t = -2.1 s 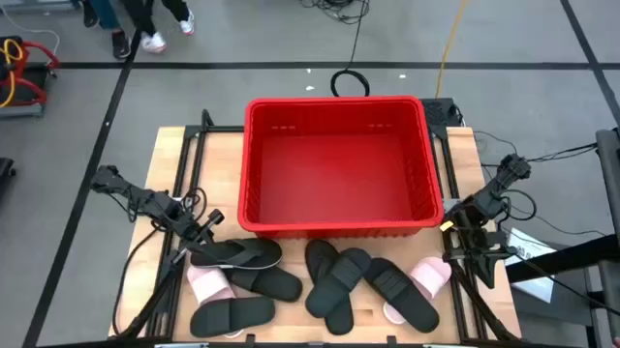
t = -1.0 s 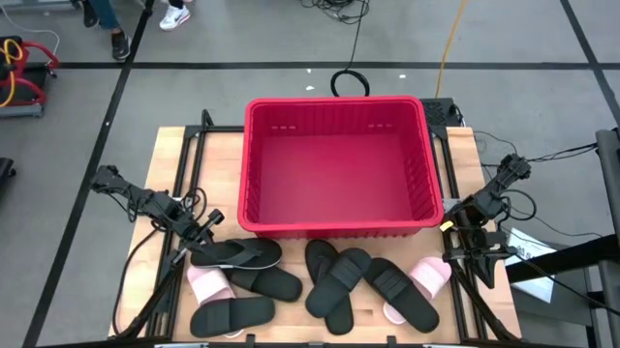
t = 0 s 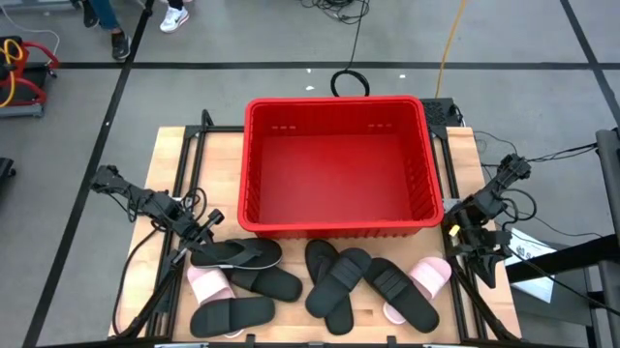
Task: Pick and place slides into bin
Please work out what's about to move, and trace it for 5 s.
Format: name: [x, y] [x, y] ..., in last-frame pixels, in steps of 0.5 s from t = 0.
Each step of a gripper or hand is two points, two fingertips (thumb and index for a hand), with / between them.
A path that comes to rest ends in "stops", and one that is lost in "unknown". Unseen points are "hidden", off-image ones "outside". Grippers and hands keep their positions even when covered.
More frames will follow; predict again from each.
robot's left gripper: [217, 259]/[217, 260] [218, 258]/[216, 260] [217, 259]/[217, 259] [218, 259]/[216, 260] [219, 257]/[218, 258] [218, 250]/[218, 250] [209, 236]/[207, 238] [220, 242]/[220, 242] [228, 245]/[226, 248] [234, 234]/[234, 234] [238, 227]/[237, 229]
robot's right gripper: [490, 290]/[490, 290] [491, 287]/[491, 287] [469, 273]/[469, 273] [467, 254]/[467, 254] [436, 231]/[436, 231] [433, 229]/[433, 229] [438, 225]/[438, 225] [432, 241]/[432, 241] [433, 268]/[433, 268] [434, 271]/[434, 271] [430, 275]/[430, 275]

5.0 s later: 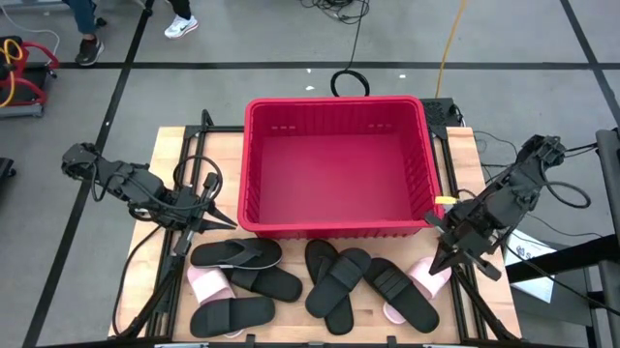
robot's right gripper: [430, 275]/[430, 275] [411, 286]/[411, 286] [413, 288]/[413, 288] [418, 298]/[418, 298] [413, 292]/[411, 290] [409, 289]/[404, 283] [401, 280]/[398, 276] [398, 282]/[394, 277] [393, 273]/[392, 272] [390, 270]/[390, 270] [391, 278]/[391, 278]

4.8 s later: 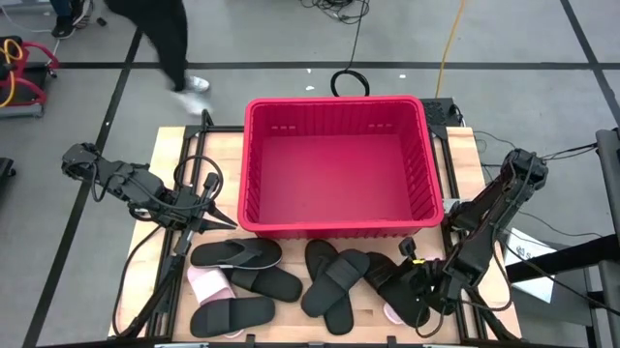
black slide sandal: [396, 289] [401, 298] [406, 303] [413, 311] [422, 315] [422, 304] [403, 238] [393, 177] [392, 158] [385, 157] [380, 159]
robot's right gripper: [390, 273]/[390, 273] [395, 283]/[395, 283] [398, 282]/[398, 282] [407, 295]/[407, 295] [413, 295]/[413, 295] [414, 287]/[414, 287] [405, 217]/[405, 217] [411, 159]/[411, 159] [409, 148]/[409, 147] [398, 146]/[398, 146] [384, 149]/[384, 149]

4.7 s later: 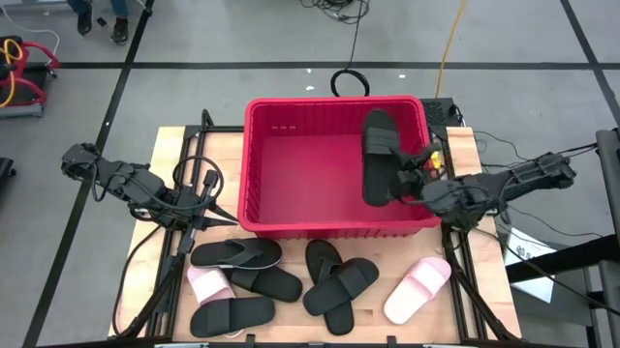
black slide sandal: [381, 158] [380, 159] [380, 161] [384, 170] [385, 175] [383, 177] [382, 179] stops
robot's left gripper: [240, 223]/[239, 225] [240, 223]/[239, 225] [240, 223]/[239, 225] [240, 223]/[239, 225] [240, 220]/[240, 223] [243, 185]/[244, 187] [259, 150]/[260, 152] [280, 135]/[281, 137] stops
robot's right gripper: [389, 149]/[389, 149] [378, 149]/[378, 149] [381, 147]/[381, 147] [386, 159]/[386, 158] [386, 165]/[386, 165] [384, 164]/[384, 164] [382, 167]/[382, 167] [381, 170]/[381, 169] stops

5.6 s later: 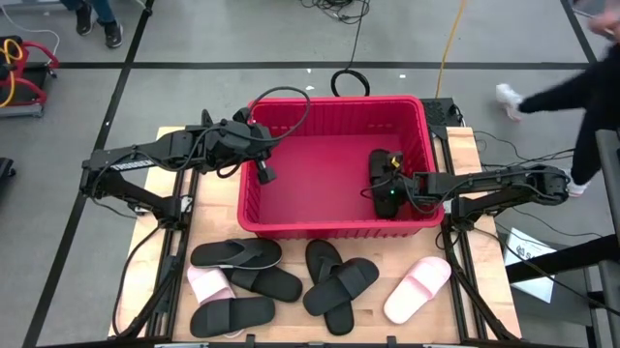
robot's left gripper: [282, 139]/[283, 141] [281, 138]/[282, 140] [281, 138]/[282, 140] [282, 138]/[282, 140] [282, 139]/[283, 141] [277, 149]/[278, 151] [271, 162]/[272, 164] [269, 154]/[269, 156] [267, 130]/[268, 132] [266, 118]/[267, 120] [267, 178]/[268, 180]
robot's right gripper: [381, 174]/[381, 165] [381, 173]/[381, 163] [379, 153]/[382, 144] [387, 138]/[394, 130] [376, 163]/[383, 153] [378, 208]/[382, 195] [395, 252]/[394, 238] [408, 237]/[409, 223] [420, 162]/[429, 152] [407, 160]/[418, 151] [402, 192]/[409, 180]

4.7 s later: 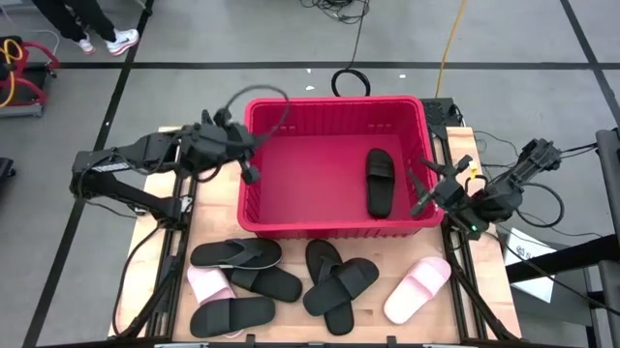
hand on the left: outside outside outside outside outside outside [78, 27]/[75, 34] [80, 32]/[76, 39] [130, 45]/[126, 52] [202, 68]/[199, 75] [285, 22]/[280, 30]
robot's left gripper: [267, 138]/[268, 140] [259, 199]/[259, 201] [224, 246]/[223, 248] [219, 260]/[219, 262] [222, 266]/[222, 272] [220, 258]/[221, 263] [230, 258]/[231, 263] [231, 257]/[232, 262] [228, 255]/[229, 260] [232, 259]/[233, 264] [238, 270]/[239, 274]
robot's right gripper: [406, 168]/[415, 158] [399, 215]/[404, 202] [399, 243]/[399, 228] stops

